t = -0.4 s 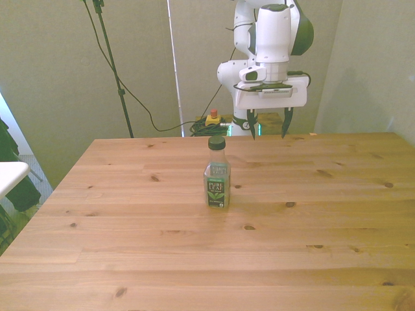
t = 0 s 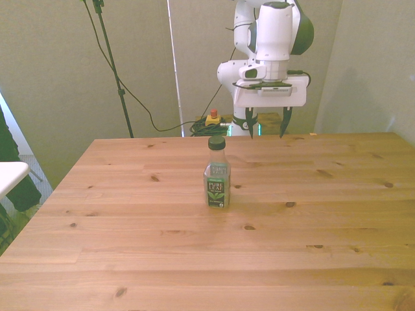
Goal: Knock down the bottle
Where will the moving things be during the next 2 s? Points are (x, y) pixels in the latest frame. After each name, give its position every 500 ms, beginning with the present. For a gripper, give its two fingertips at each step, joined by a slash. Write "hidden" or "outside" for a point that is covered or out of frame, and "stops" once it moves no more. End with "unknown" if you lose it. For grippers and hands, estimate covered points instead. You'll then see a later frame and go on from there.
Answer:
clear bottle with green cap: (217, 176) (217, 176) (217, 176) (217, 176) (211, 191)
robot gripper: (252, 138)/(280, 138) (232, 131)/(256, 133) (217, 138)/(230, 140) (223, 143)/(226, 144) (205, 171)/(207, 172)

